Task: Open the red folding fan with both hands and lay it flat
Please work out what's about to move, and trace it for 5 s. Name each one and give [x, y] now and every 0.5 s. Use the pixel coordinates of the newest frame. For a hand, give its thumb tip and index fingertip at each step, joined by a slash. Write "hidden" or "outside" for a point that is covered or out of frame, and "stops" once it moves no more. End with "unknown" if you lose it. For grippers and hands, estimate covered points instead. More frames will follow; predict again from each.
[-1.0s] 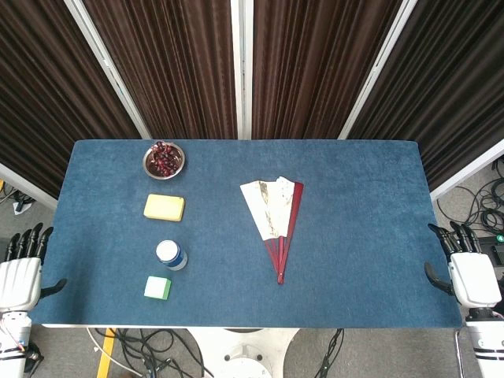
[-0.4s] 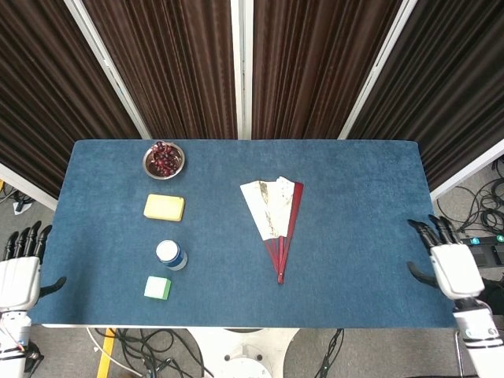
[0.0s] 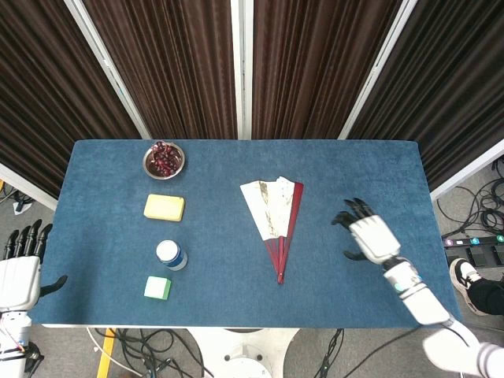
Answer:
red folding fan: [275, 217] [275, 217] [271, 216] [268, 214] [265, 209] [269, 223] [262, 206] [238, 206] [228, 204] stops
left robot hand: [66, 276]/[51, 224] [64, 275]/[46, 223] [63, 276]/[46, 224] [65, 274]/[47, 222] [72, 260]/[55, 207] [119, 236]/[106, 180] [183, 233]/[177, 175] [217, 225]/[217, 185] [229, 219]/[224, 184] [218, 211]/[218, 193] [205, 208]/[204, 194]
right robot hand: [344, 252]/[332, 223] [300, 240]/[289, 217] [286, 235]/[278, 220] [280, 233]/[272, 221] [272, 225]/[261, 215] [271, 220]/[260, 212] [268, 202]/[258, 193] [243, 202]/[234, 192] [233, 199]/[224, 190] [232, 200]/[223, 191] [243, 204]/[235, 192]

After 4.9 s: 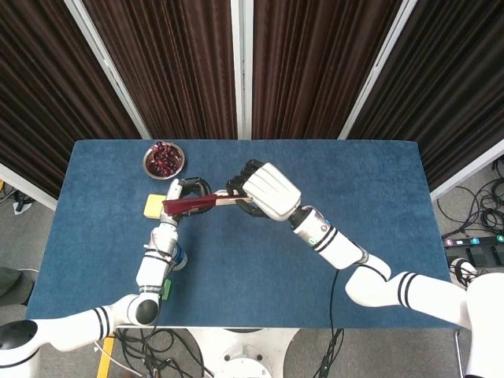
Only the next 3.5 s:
red folding fan: [222, 201] [242, 198] [255, 198] [266, 198] [266, 206] [266, 209] [267, 212] [269, 214]
left robot hand: [210, 207]/[209, 193] [185, 209]/[183, 197] [172, 209]/[167, 198] [178, 209]/[175, 196] [187, 213]/[191, 182] [180, 219]/[188, 172] [137, 219]/[132, 168] [110, 219]/[98, 165]
right robot hand: [237, 202]/[229, 191] [269, 211]/[256, 199] [289, 217]/[280, 206] [307, 218]/[299, 207] [327, 230]/[309, 202] [352, 244]/[330, 203] [389, 248]/[381, 201] [410, 250]/[412, 199]

